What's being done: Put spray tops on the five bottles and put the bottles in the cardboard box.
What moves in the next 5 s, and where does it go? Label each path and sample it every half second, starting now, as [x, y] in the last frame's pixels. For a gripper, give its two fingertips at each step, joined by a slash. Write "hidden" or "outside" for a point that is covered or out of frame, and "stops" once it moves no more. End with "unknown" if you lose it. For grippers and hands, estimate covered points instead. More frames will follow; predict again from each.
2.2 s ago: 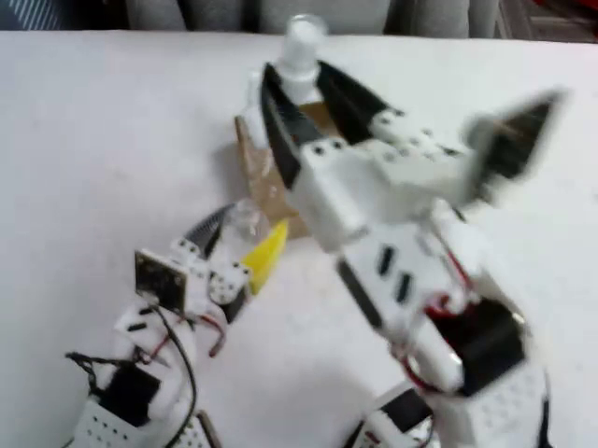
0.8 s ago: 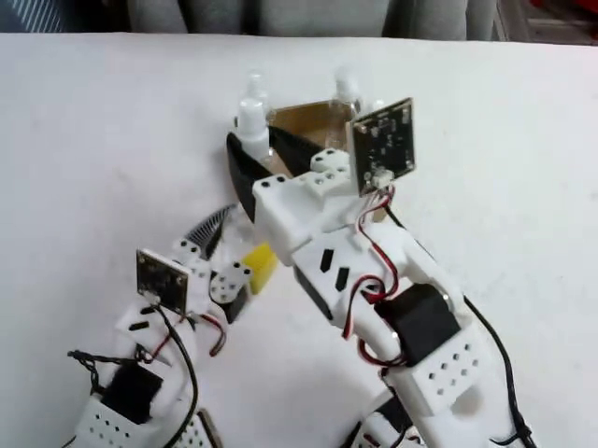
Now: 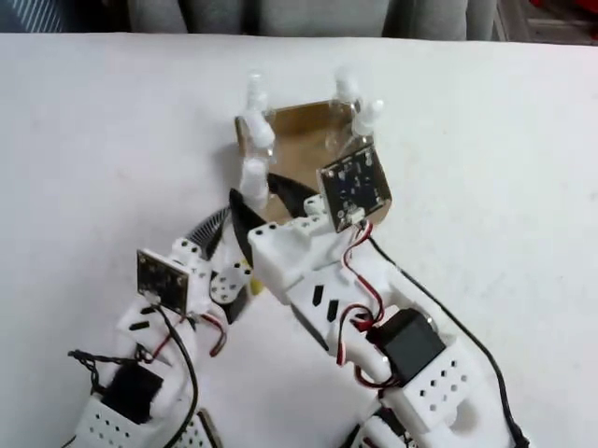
white spray top: [254, 184] [262, 189] [257, 195] [245, 189] [232, 183] [226, 152] [241, 137] [248, 143] [248, 138] [261, 129] [259, 145]
clear plastic bottle: [236, 245] [238, 245] [238, 245] [235, 240] [231, 235] [233, 212] [251, 207] [261, 215] [263, 207] [271, 196] [276, 201]
left gripper: [235, 205]/[287, 221] [238, 203]/[291, 218] [239, 202]/[292, 217] [228, 197]/[284, 210] [216, 192]/[277, 203] [209, 167]/[276, 174] [226, 163]/[295, 169] [236, 173]/[305, 180] [237, 168]/[306, 172] [248, 157]/[313, 162] [248, 164]/[314, 171]
right gripper: [233, 189]/[267, 174] [238, 179]/[287, 155] [293, 136]/[306, 134] [303, 176]/[315, 174] [313, 216]/[324, 214] [282, 254]/[291, 250] [257, 267]/[276, 254] [266, 256]/[288, 236] [272, 252]/[287, 234] [268, 259]/[279, 247] [271, 259]/[283, 249]

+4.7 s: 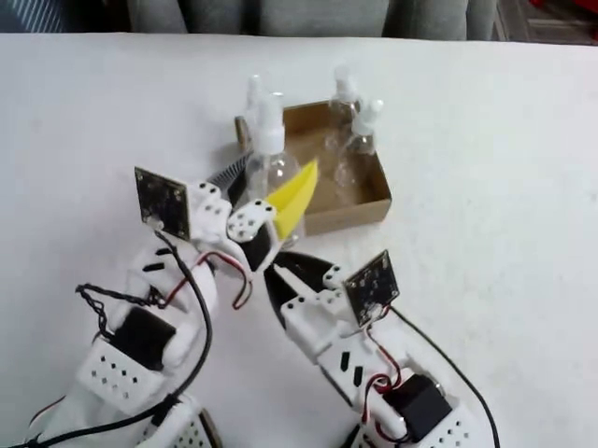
white spray top: [269, 126] [252, 157] [242, 160] [250, 134] [261, 128] [260, 132] [262, 137] [264, 146] [263, 154] [262, 159] [262, 161]
clear plastic bottle: [276, 193] [276, 207] [271, 204] [266, 184] [268, 175] [264, 177] [264, 182] [265, 188] [264, 194] stops
left gripper: [254, 152]/[317, 159] [244, 172]/[313, 179] [238, 173]/[305, 179] [244, 153]/[299, 156] [249, 142]/[302, 146] [247, 147]/[297, 151] [248, 155]/[297, 159] [250, 164]/[298, 168] [249, 171]/[297, 175] [247, 175]/[296, 180] [247, 175]/[298, 181]
right gripper: [265, 262]/[276, 253] [274, 258]/[287, 247] [294, 252]/[306, 244] [332, 246]/[341, 244] [357, 244]/[365, 243] stops

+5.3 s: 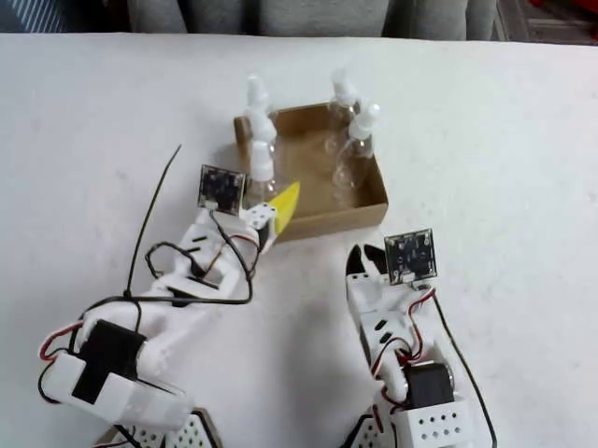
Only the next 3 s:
white spray top: [262, 161] [270, 165] stops
left gripper: [247, 175]/[299, 182] [251, 179]/[314, 195] [250, 187]/[316, 209] [227, 210]/[293, 230] [195, 241]/[266, 250] [181, 276]/[246, 277] [178, 281]/[206, 280]
right gripper: [357, 245]/[365, 245] [357, 245]/[365, 245] [357, 245]/[365, 245] [363, 244]/[370, 244] [364, 250]/[372, 250] [363, 280]/[373, 280] [364, 306]/[375, 305]

